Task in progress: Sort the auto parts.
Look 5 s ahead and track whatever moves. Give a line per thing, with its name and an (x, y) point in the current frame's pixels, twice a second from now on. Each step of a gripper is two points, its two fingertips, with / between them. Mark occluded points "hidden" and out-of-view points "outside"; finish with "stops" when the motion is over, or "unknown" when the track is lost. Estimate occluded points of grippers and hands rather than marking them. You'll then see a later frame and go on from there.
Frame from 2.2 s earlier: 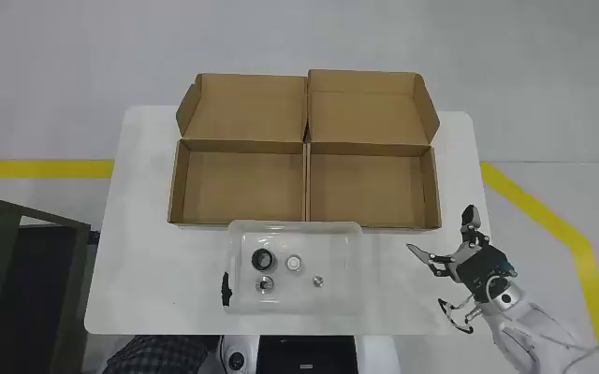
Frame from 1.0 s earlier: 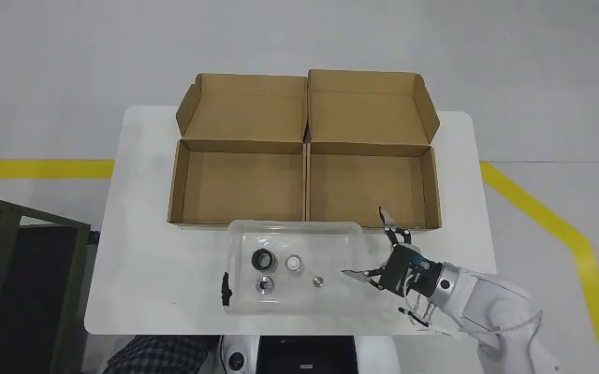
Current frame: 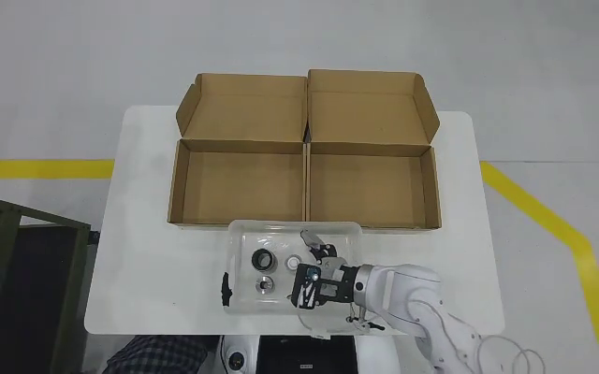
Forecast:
small white bottle: (294, 265) (294, 265) (294, 265) (292, 267) (302, 261) (344, 222) (358, 200) (346, 180) (333, 164) (327, 160) (326, 162)
robot's right gripper: (289, 301)/(302, 235) (287, 298)/(299, 237) (287, 280)/(292, 252) (285, 279)/(287, 258) (296, 274)/(299, 249) (344, 229)/(350, 204) (352, 213)/(359, 191) (333, 188)/(343, 170) (323, 160)/(334, 144) (316, 167)/(326, 153) (314, 173)/(332, 147)

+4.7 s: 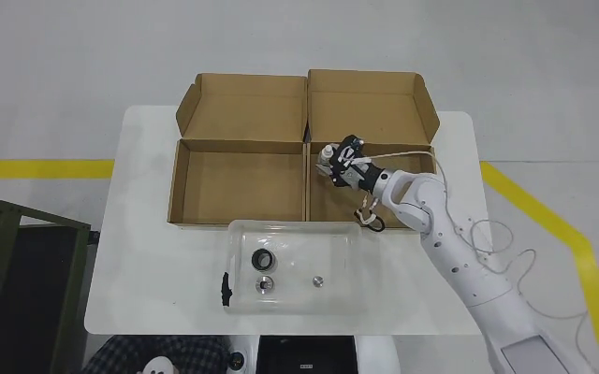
small metal part with yellowish cap: (317, 281) (317, 281) (317, 281) (317, 281) (317, 281) (317, 281) (317, 281) (317, 281) (317, 281) (314, 278) (308, 271)
robot's right gripper: (316, 165)/(326, 152) (312, 183)/(338, 145) (321, 210)/(348, 153) (331, 267)/(348, 200) (330, 290)/(340, 223) (322, 297)/(326, 233) (321, 300)/(322, 238) (318, 301)/(317, 250) (317, 294)/(316, 266) (312, 283)/(311, 276) (303, 276)/(303, 268)

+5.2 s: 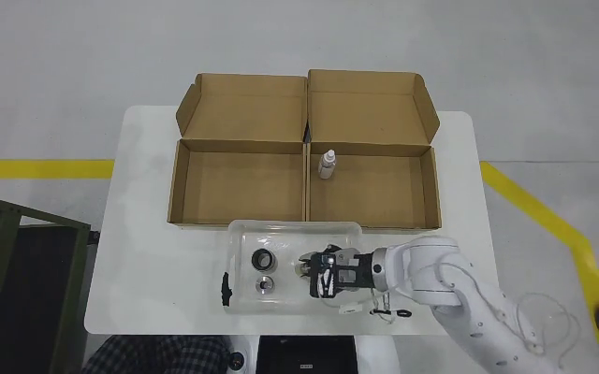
small metal part with yellowish cap: (305, 268) (329, 240) (347, 222) (346, 211) (348, 196) hidden hidden hidden hidden hidden (343, 185)
robot's right gripper: (302, 273)/(302, 266) (323, 238)/(325, 230) (342, 227)/(344, 217) (340, 217)/(342, 208) (341, 199)/(344, 192) (342, 188)/(345, 182) (342, 187)/(344, 182) (339, 188)/(342, 182) (334, 195)/(342, 176) (332, 198)/(344, 173) (312, 236)/(321, 203)

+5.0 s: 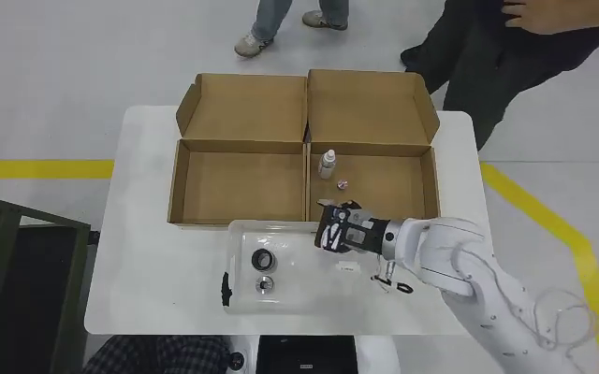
metal cylinder with black rim: (264, 261) (264, 261) (264, 261) (264, 261) (263, 259) (262, 257) (263, 254) (266, 250) (282, 238) (289, 219) (285, 202)
robot's right gripper: (312, 236)/(321, 203) (283, 264)/(289, 229) (267, 278)/(272, 235) (262, 278)/(267, 231) (260, 274)/(265, 232) (257, 274)/(262, 235) (254, 269)/(257, 242) (253, 268)/(257, 238) (272, 257)/(278, 226) (281, 237)/(289, 208) (275, 211)/(286, 185)

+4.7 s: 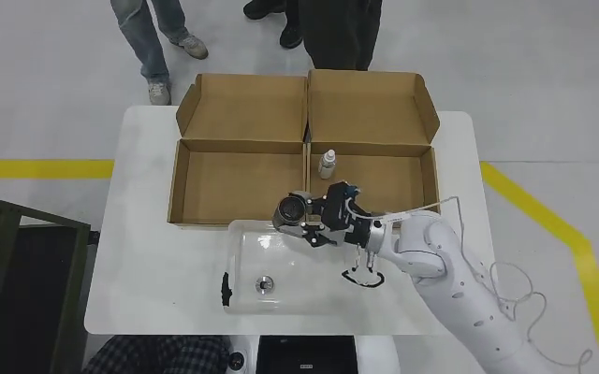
metal cylinder with black rim: (290, 212) (282, 195) (275, 179) (272, 173) (273, 174) (276, 175) stops
robot's right gripper: (279, 229)/(288, 200) (271, 200)/(283, 175) (262, 185)/(276, 162) (262, 179)/(275, 158) (263, 181)/(276, 161) (262, 190)/(285, 154) (251, 205)/(272, 160) (252, 260)/(266, 206) (258, 298)/(263, 241) (263, 300)/(265, 252) (264, 298)/(264, 258)

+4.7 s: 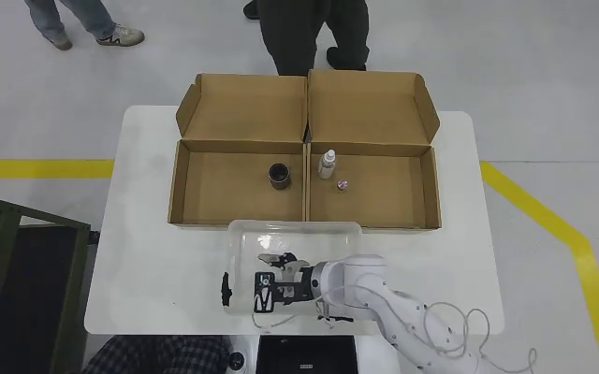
silver metal bushing: (265, 284) (264, 280) (262, 276) (261, 272) (277, 248) (293, 224) (297, 212) (285, 205) (279, 194) hidden hidden
robot's right gripper: (263, 300)/(264, 255) (263, 297)/(263, 265) (257, 292)/(257, 275) (255, 282)/(256, 263) (269, 256)/(272, 236) (284, 234)/(289, 214) (286, 223)/(293, 204) (276, 215)/(282, 196) (269, 204)/(275, 187) stops

